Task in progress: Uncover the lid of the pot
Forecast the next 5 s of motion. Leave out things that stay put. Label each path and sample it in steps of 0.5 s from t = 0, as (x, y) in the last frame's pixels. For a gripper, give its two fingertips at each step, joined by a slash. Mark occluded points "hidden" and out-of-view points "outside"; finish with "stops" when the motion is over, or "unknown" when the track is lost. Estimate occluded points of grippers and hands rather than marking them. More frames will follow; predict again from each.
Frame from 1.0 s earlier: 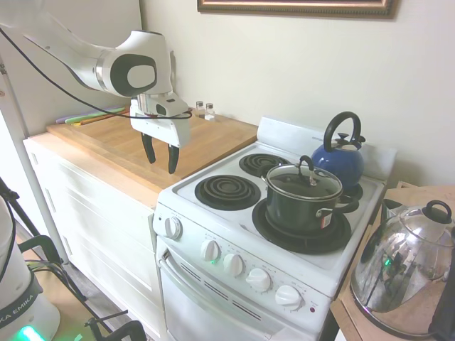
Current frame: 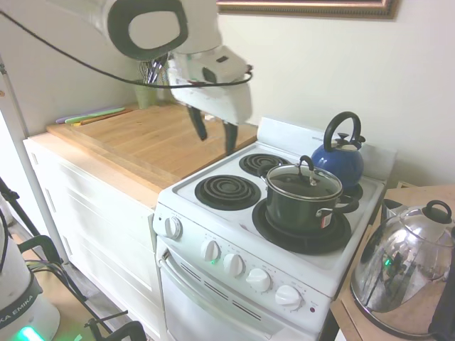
glass pot lid with black handle: (304, 180) (304, 180) (304, 180) (304, 180) (304, 180) (305, 180) (305, 175) (305, 168) (282, 146) (199, 122) (167, 117)
gripper: (232, 152)/(208, 138) (294, 153)/(262, 140) (324, 151)/(288, 143) (328, 164)/(293, 157) (323, 162)/(295, 156) (315, 164)/(302, 161) (309, 162)/(308, 162) (308, 156)/(308, 156) (290, 127)/(290, 127) (198, 101)/(198, 101) (151, 96)/(151, 96)

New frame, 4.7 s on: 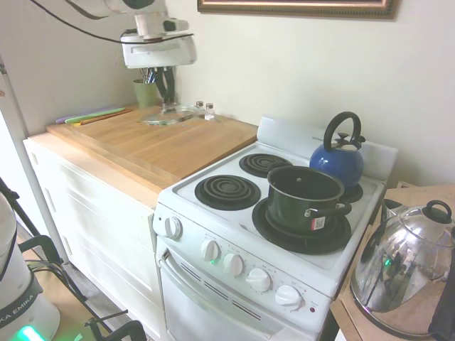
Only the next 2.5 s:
glass pot lid with black handle: (169, 114) (166, 119) (164, 124) (168, 132) stops
gripper: (175, 99)/(175, 99) (150, 97)/(150, 97) (164, 111)/(164, 111) (169, 120)/(169, 120) stops

